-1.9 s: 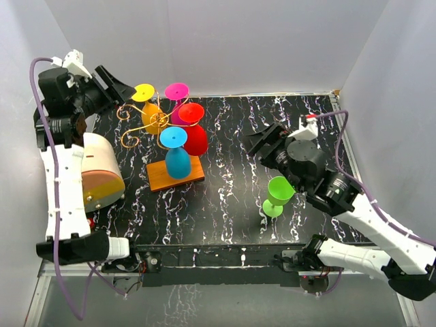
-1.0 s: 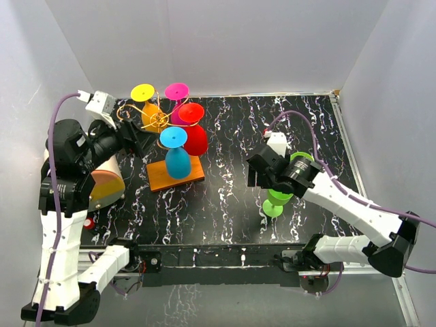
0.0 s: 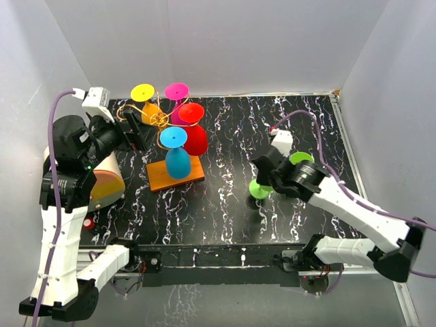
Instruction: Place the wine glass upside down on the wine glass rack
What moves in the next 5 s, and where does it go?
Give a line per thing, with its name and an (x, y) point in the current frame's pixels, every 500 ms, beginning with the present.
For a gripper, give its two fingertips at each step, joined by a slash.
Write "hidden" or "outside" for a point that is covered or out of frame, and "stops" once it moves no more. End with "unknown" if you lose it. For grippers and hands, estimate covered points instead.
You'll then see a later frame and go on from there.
green wine glass: (269, 180) (266, 128) (274, 109) (274, 108) (266, 112) (260, 115) (259, 115) (253, 115) (244, 114) (222, 130) (224, 154)
robot's left gripper: (133, 125)/(158, 127) (158, 114)/(170, 116) (192, 103)/(193, 96) (222, 114)/(224, 113) (235, 113)/(238, 114) (246, 106)/(251, 107) (241, 97)/(244, 98) (238, 90)/(238, 91) (234, 87)/(235, 88) (229, 116)/(230, 118) (235, 145)/(236, 147)
robot's right gripper: (261, 174)/(262, 174) (269, 125)/(270, 126) (284, 113)/(284, 113) (288, 117)/(288, 117) (283, 118)/(283, 118) (274, 123)/(275, 123) (273, 127)/(273, 126) (263, 133)/(263, 133) (261, 142)/(262, 138) (288, 141)/(287, 138) (259, 140)/(259, 138)

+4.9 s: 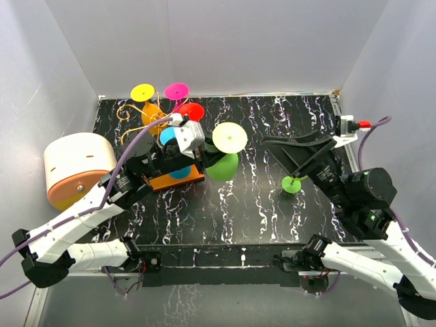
green wine glass: (225, 153) (222, 161) (221, 161) (220, 158) (236, 144) (242, 144) (225, 162) (204, 178) (171, 180) (143, 159) (141, 159)
robot's left gripper: (236, 143)/(237, 145) (232, 153)/(233, 156) (231, 152)/(232, 155) (230, 152)/(231, 155) (223, 150)/(233, 165) (225, 149)/(231, 149) (224, 155)/(225, 155) (211, 167)/(211, 166) (170, 159)/(170, 158) (136, 140)/(136, 139) (142, 141)/(142, 140)
robot's right gripper: (262, 140)/(261, 137) (245, 146)/(246, 146) (231, 148)/(234, 149) (229, 147)/(230, 148) (243, 141)/(244, 141) (246, 143)/(246, 143) (231, 158)/(232, 158) (234, 154)/(240, 160) (241, 145)/(247, 151) (239, 145)/(246, 152) (242, 143)/(249, 150)

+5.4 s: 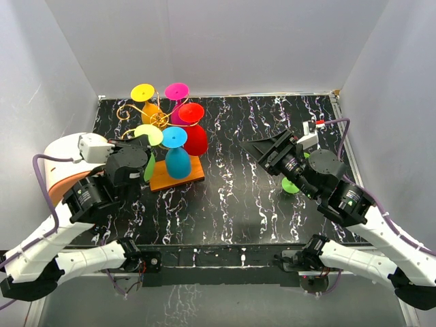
green wine glass: (144, 155) (147, 150) (138, 144) (129, 145) (128, 149) (131, 153) (134, 157) stops
robot's left gripper: (144, 135)/(144, 135) (147, 131)/(148, 130) (136, 124)/(136, 123) (123, 126)/(123, 125) (122, 131)/(122, 130) (131, 134)/(132, 132) (133, 143)/(133, 140) (131, 157)/(136, 143) (128, 155)/(142, 145) (137, 137)/(156, 138) (149, 132)/(169, 140)
robot's right gripper: (242, 143)/(249, 150) (245, 143)/(252, 151) (247, 144)/(254, 151) (246, 143)/(254, 151) (245, 144)/(252, 151) (243, 144)/(251, 152) (243, 143)/(250, 151) (244, 143)/(252, 150) (261, 141)/(279, 147) (281, 146)/(300, 151) (284, 157)/(295, 159)

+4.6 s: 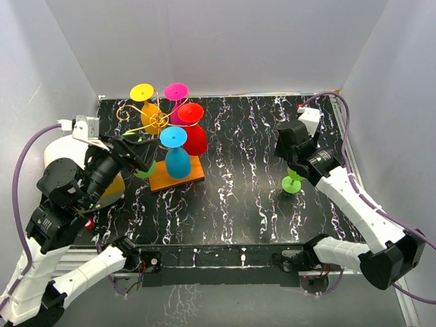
green wine glass: (297, 172) (297, 172) (296, 170) (284, 116) (275, 81) (273, 72) (265, 80) (263, 85) (261, 90) (256, 93) (248, 104)
robot's left gripper: (141, 134)/(160, 138) (149, 131)/(169, 139) (153, 130)/(176, 141) (188, 123)/(203, 134) (216, 94)/(223, 89) (230, 77)/(234, 70) (244, 77)/(251, 74) (242, 71)/(247, 68) (242, 68)/(243, 67) (243, 67)/(243, 67) (233, 78)/(234, 79)
robot's right gripper: (283, 147)/(299, 150) (285, 160)/(292, 161) (288, 160)/(289, 160) (289, 111)/(290, 111) (287, 88)/(287, 88) (294, 82)/(294, 82) (286, 89)/(286, 88) (285, 95)/(285, 94) (280, 105)/(280, 104) (275, 110)/(275, 110) (280, 122)/(283, 120)

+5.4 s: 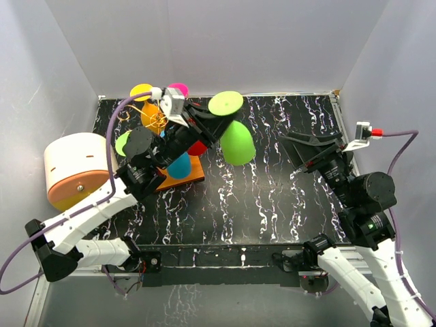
green wine glass: (234, 131) (226, 159) (227, 155) (232, 152) (238, 148) (243, 145) (241, 148) (239, 152) (233, 143) (226, 126) (218, 93)
robot's left gripper: (236, 110)/(237, 111) (237, 149)/(238, 151) (237, 147)/(238, 149) (239, 148)/(240, 150) (240, 147)/(241, 151) (231, 154)/(239, 165) (234, 158)/(237, 157) (230, 150)/(231, 149) (234, 148)/(234, 148) (224, 123)/(224, 122) (210, 77)/(210, 76)
robot's right gripper: (279, 135)/(287, 132) (260, 135)/(263, 134) (249, 138)/(251, 140) (246, 138)/(246, 139) (242, 139)/(242, 140) (252, 136)/(252, 136) (250, 139)/(250, 139) (246, 146)/(246, 146) (244, 145)/(245, 145) (253, 136)/(260, 138) (265, 132)/(273, 134)

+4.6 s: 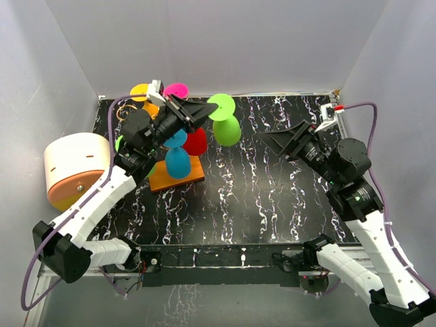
green wine glass: (224, 121) (216, 82) (172, 78) (118, 84) (87, 95) (95, 109) (106, 122) (118, 133) (126, 132) (135, 128) (132, 119)
robot's left gripper: (217, 106)/(217, 105) (207, 66)/(207, 66) (165, 38)/(165, 37) (92, 46)/(92, 45) (67, 80)/(67, 79) (75, 89)/(75, 88) (91, 101)/(91, 101) (108, 111)/(108, 110) (117, 111)/(117, 110) (125, 108)/(125, 107) (122, 98)/(122, 98)
robot's right gripper: (259, 133)/(267, 135) (265, 132)/(273, 134) (258, 137)/(266, 140) (258, 137)/(266, 140) (255, 138)/(264, 141) (255, 138)/(263, 141) (253, 138)/(262, 142) (253, 139)/(262, 142) (252, 138)/(260, 141) stops

